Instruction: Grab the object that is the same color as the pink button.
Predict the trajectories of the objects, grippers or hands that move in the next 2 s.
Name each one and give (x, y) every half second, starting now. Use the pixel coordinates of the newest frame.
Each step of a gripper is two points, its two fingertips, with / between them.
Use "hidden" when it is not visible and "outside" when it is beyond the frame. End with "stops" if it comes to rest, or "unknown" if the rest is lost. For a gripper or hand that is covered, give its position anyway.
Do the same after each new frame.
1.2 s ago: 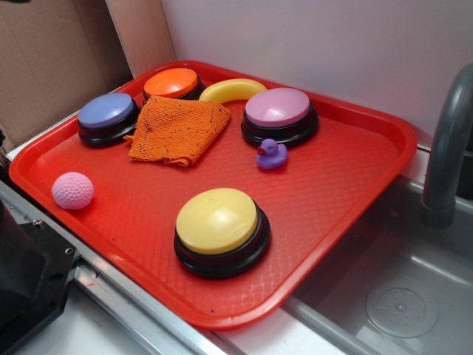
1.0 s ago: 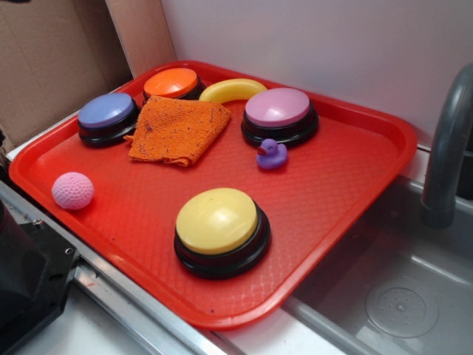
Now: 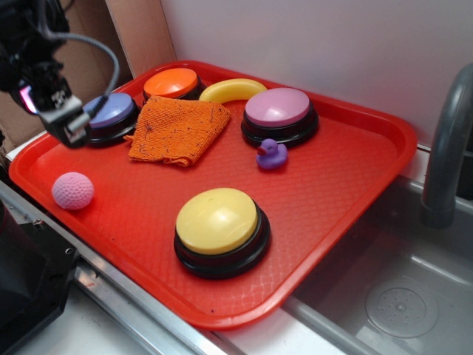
pink golf ball: (73, 191) (74, 192) (75, 193) (75, 160) (88, 77)
robot's right gripper: (48, 114)/(80, 138) (58, 164)/(88, 192) (58, 181)/(88, 210) (56, 183)/(79, 201) (80, 79)/(106, 86)

